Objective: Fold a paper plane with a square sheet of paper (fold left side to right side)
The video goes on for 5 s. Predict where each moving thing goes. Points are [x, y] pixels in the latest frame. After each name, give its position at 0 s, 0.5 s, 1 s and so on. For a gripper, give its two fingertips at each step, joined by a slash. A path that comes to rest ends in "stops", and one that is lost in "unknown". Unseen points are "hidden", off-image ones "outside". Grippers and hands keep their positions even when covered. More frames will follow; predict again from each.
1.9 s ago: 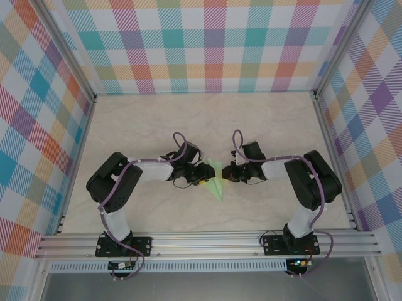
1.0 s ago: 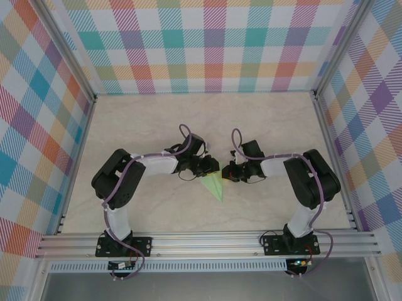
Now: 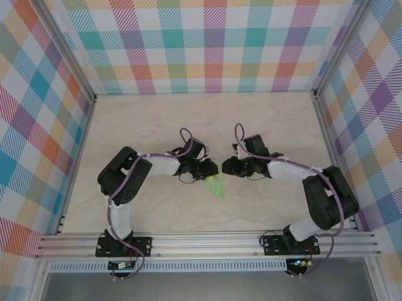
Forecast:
robot's right gripper: [221, 170]/[225, 171] [212, 192]/[215, 193] [212, 195]/[216, 195] [213, 195]/[217, 196] [212, 196]/[216, 197] [213, 191]/[218, 192] [212, 192]/[217, 193] [212, 193]/[217, 194] [215, 191]/[219, 192] [213, 194]/[216, 195] [213, 195]/[216, 196]

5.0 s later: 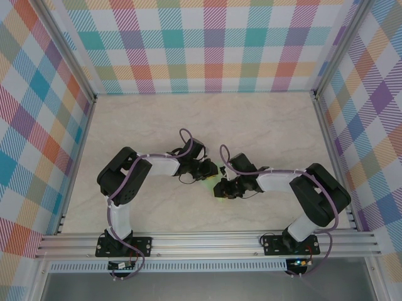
robot's left gripper: [215, 175]/[218, 174] [215, 176]/[217, 175] [215, 176]/[217, 175] [215, 176]/[217, 175] [212, 174]/[215, 173] [209, 165]/[211, 164] [193, 151]/[195, 150] [216, 181]/[217, 181] [218, 185]/[219, 185] [217, 184]/[219, 184] [213, 167]/[214, 166]
robot's right gripper: [213, 195]/[216, 196] [215, 198]/[218, 198] [220, 204]/[223, 205] [215, 192]/[217, 193] [219, 197]/[220, 197] stops

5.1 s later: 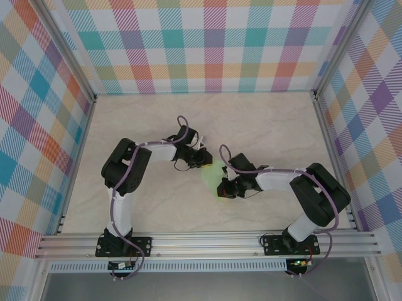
light green folded paper: [214, 177] [215, 177] [215, 178] [216, 178] [217, 176] [215, 151] [216, 146] [219, 145] [220, 149] [229, 151] [227, 157]
robot's left gripper: [211, 163]/[212, 163] [200, 148]/[205, 145] [207, 170]/[213, 168] [214, 170]/[220, 168] [218, 169]/[220, 168] [215, 141]/[215, 141] [216, 129]/[216, 128] [217, 133]/[217, 132] [200, 141]/[211, 137] [152, 145]/[169, 141] [137, 151]/[156, 145]
robot's right gripper: [218, 196]/[218, 196] [217, 189]/[226, 190] [233, 172]/[251, 173] [239, 177]/[258, 178] [238, 180]/[257, 182] [232, 174]/[241, 178] [220, 165]/[223, 166] [218, 158]/[219, 158] [221, 162]/[221, 162] [230, 164]/[231, 164] [235, 161]/[236, 160]

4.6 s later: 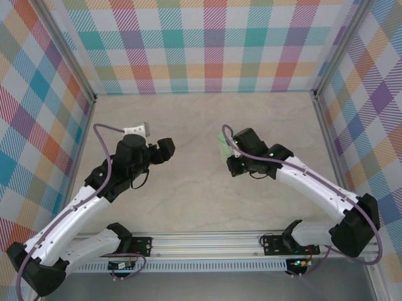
light green folded paper: [229, 151] [227, 157] [225, 164] [224, 168] [224, 170] [225, 170] [227, 170] [220, 176] stops
robot's left gripper: [152, 145]/[170, 141] [137, 151]/[156, 145] [136, 152]/[155, 146] [140, 153]/[159, 148] [176, 161]/[192, 155] [208, 169]/[219, 164] [221, 163]/[224, 161] [214, 169]/[214, 169] stops
robot's right gripper: [230, 165]/[231, 164] [235, 161]/[236, 160] [231, 167]/[232, 165] [227, 185]/[232, 172] [227, 181]/[248, 169] [239, 176]/[258, 178] [239, 173]/[256, 178] [233, 171]/[246, 174] [226, 165]/[233, 168] [225, 167]/[229, 168] [227, 168]/[228, 168]

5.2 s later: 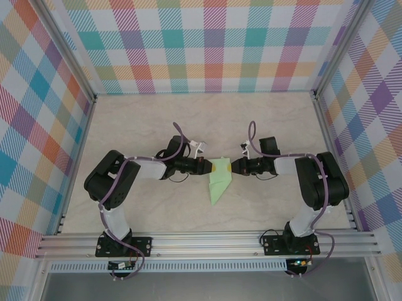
robot's left gripper: [214, 169]/[215, 169] [212, 168]/[216, 168] [201, 163]/[211, 167] [212, 189]/[223, 198] [217, 185]/[227, 194] [213, 185]/[222, 193] [213, 188]/[218, 192] [215, 189]/[217, 191] [219, 191]/[219, 191] [221, 187]/[221, 187] [224, 187]/[224, 187]
robot's right gripper: [228, 169]/[229, 169] [229, 171]/[229, 171] [231, 167]/[231, 167] [229, 167]/[229, 167] [229, 169]/[229, 169] [228, 169]/[229, 169] [228, 169]/[228, 169] [228, 169]/[229, 169] [242, 146]/[256, 150] [245, 166]/[259, 172] [233, 173]/[243, 178]

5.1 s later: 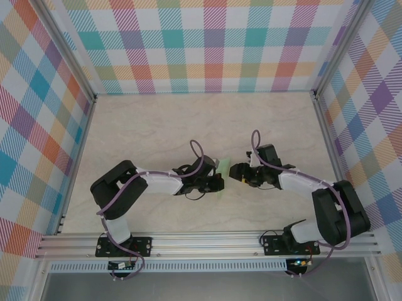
robot's left gripper: [223, 185]/[223, 185] [221, 182]/[221, 182] [221, 182]/[221, 182] [220, 182]/[221, 182] [219, 181]/[222, 180] [207, 173]/[213, 170] [210, 168]/[216, 165] [215, 167]/[216, 166] stops
robot's right gripper: [229, 175]/[238, 179] [223, 171]/[230, 175] [221, 170]/[228, 173] [221, 170]/[228, 174] [221, 170]/[228, 174] [221, 170]/[228, 174] [221, 170]/[228, 174] [221, 170]/[228, 174] [223, 162]/[233, 168] [216, 152]/[229, 162] [213, 150]/[226, 160]

